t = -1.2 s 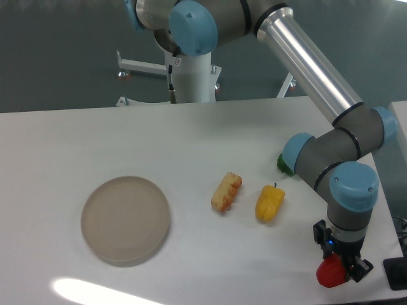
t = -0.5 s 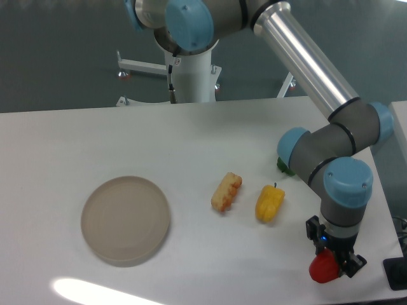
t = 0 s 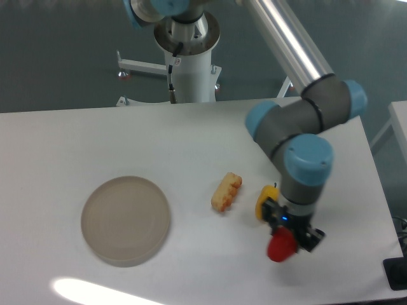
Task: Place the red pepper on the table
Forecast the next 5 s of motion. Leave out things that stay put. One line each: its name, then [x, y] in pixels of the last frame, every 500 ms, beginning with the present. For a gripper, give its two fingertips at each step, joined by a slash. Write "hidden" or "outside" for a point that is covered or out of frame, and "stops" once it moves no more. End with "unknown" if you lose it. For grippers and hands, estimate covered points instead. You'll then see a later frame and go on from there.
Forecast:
red pepper: [283, 245] [233, 231] [222, 238] [220, 242] stops
gripper: [297, 247]/[279, 235] [242, 229]/[223, 222] [232, 236]/[213, 230] [232, 242]/[214, 235] [231, 243]/[214, 233] [231, 244]/[214, 234] [230, 243]/[214, 233] [231, 243]/[214, 233] [231, 242]/[213, 232] [232, 243]/[211, 231] [234, 243]/[211, 230]

